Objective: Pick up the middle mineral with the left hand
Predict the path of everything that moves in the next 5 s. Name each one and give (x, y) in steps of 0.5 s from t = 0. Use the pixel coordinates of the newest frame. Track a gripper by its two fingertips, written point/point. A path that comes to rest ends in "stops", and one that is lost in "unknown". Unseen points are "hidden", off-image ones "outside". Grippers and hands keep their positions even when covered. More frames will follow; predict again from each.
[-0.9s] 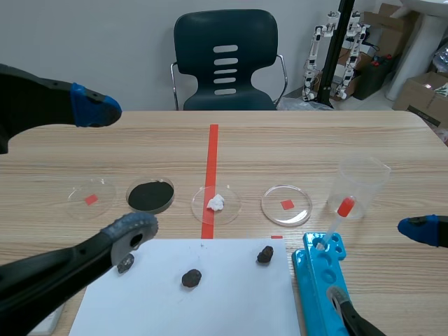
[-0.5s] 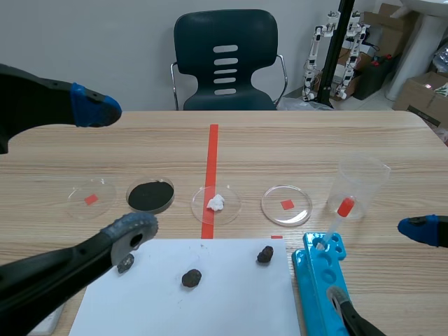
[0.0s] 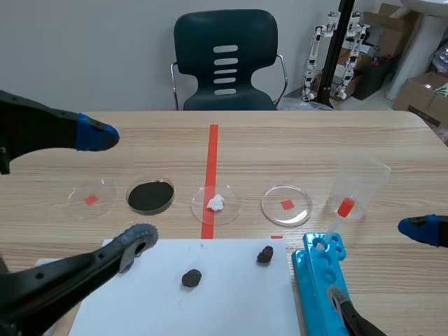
robot's left gripper: (105, 133)/(139, 209) (128, 203)/(165, 251) (158, 239)/(200, 271) (150, 246)/(192, 271) (157, 258)/(209, 264) (150, 271)/(200, 269) (157, 271)/(202, 269) (159, 267)/(202, 265) (162, 276)/(194, 275) (168, 275)/(190, 274) (172, 275)/(185, 274)

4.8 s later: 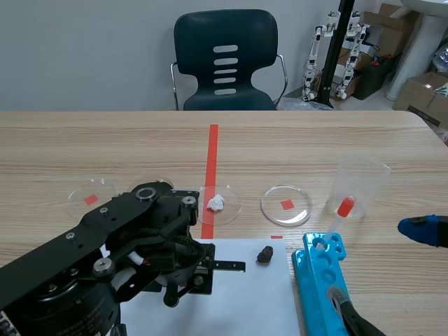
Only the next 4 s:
dark brown mineral rock: hidden hidden (123, 209) (110, 228) (126, 180) (130, 168) stops
robot's left gripper: (172, 275)/(185, 274) (162, 260)/(175, 260) (115, 198)/(128, 202) (94, 214)/(105, 227) (116, 160)/(131, 176) (118, 155)/(133, 171) stops

